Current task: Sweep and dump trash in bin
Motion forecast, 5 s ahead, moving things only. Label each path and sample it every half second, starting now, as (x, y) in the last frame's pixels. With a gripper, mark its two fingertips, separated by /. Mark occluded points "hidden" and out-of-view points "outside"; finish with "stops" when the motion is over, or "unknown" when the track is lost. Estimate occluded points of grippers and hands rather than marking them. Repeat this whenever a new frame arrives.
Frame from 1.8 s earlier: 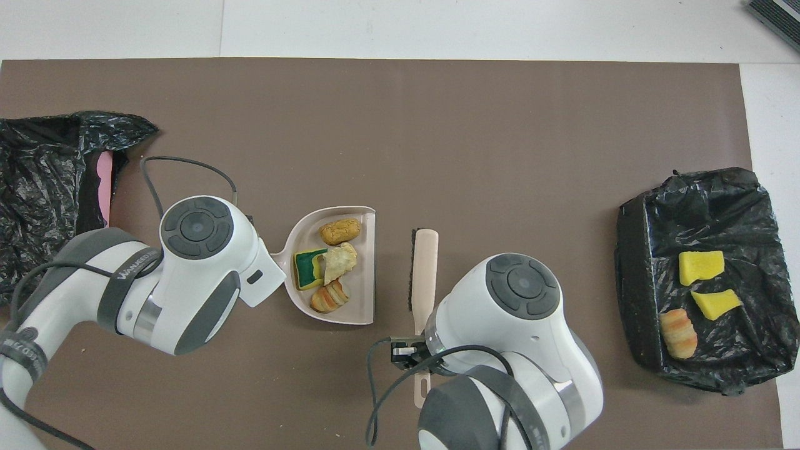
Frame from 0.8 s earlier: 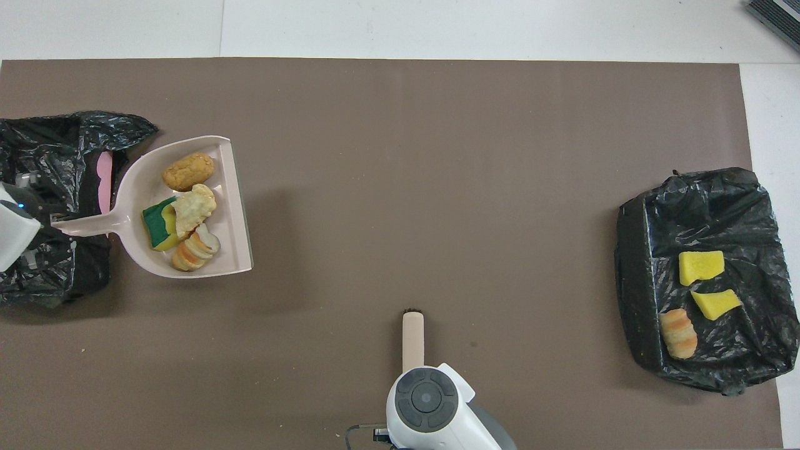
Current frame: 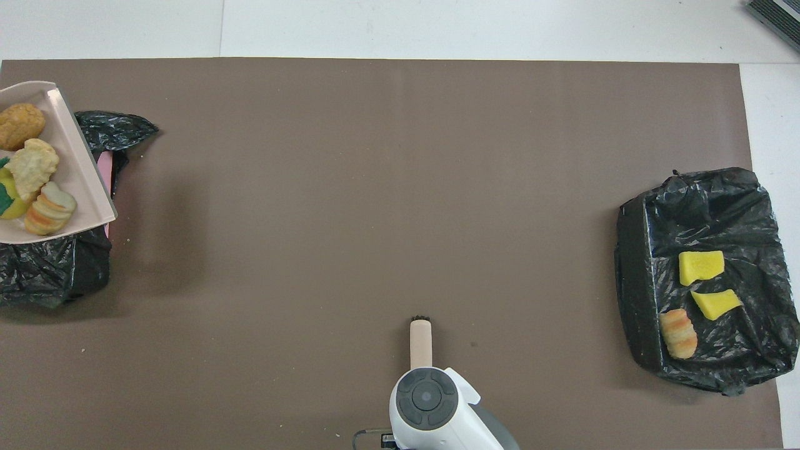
pale pink dustpan: (32, 165) (16, 174) (8, 201) (2, 228) hidden hidden hidden (20, 195) (57, 162) (115, 126) (216, 125)
green and yellow sponge: (6, 191) hidden hidden hidden hidden (49, 165) (52, 170) (52, 170) hidden (52, 170) hidden
golden brown nugget: (18, 125) hidden hidden hidden (6, 176) (55, 191) (56, 193) (56, 193) hidden (56, 193) (56, 193)
pale yellow dumpling: (31, 166) (1, 159) hidden hidden hidden (9, 258) (41, 259) stops
striped bread roll: (49, 210) (8, 205) hidden hidden hidden (60, 233) stops
robot's left gripper: outside outside outside outside outside outside outside outside outside (21, 188)/(5, 171) (178, 199)/(160, 188)
robot's right gripper: (430, 448)/(416, 448) (428, 442)/(414, 442) (425, 436)/(411, 435) (432, 413)/(387, 411) (484, 320)/(432, 314) (582, 238)/(525, 229) (728, 208)/(661, 206) outside/(754, 228) outside/(767, 231) outside/(751, 227) outside/(745, 227)

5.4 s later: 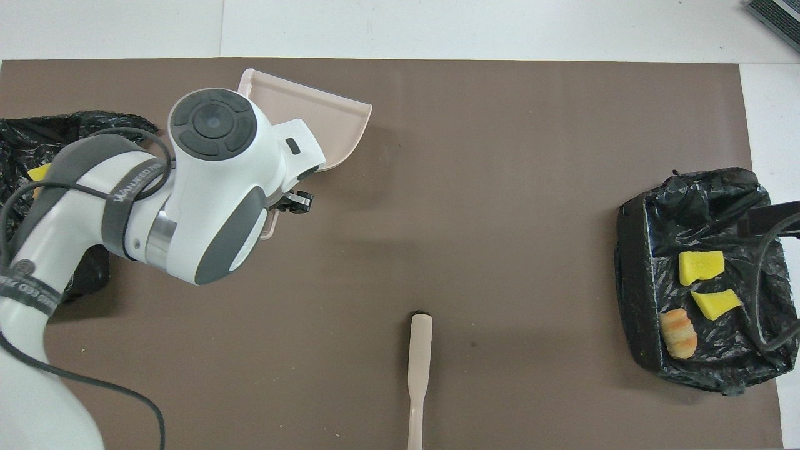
pale pink dustpan: (299, 132) (349, 141) (385, 144) (402, 155) (405, 165) stops
robot's left gripper: (280, 204)/(262, 199) (356, 211)/(339, 211) (392, 208)/(375, 208) (410, 217)/(394, 216) (427, 228)/(397, 230) (399, 198)/(349, 200) (279, 170)/(221, 168) (160, 162)/(92, 162) (83, 181)/(10, 173) (58, 195)/outside (68, 213)/outside
robot's right gripper: outside/(745, 228) outside/(738, 229) outside/(737, 229) outside/(736, 230) outside/(735, 231) outside/(735, 231) outside/(735, 231) outside/(735, 231) outside/(735, 231) outside/(729, 231) outside/(728, 231)

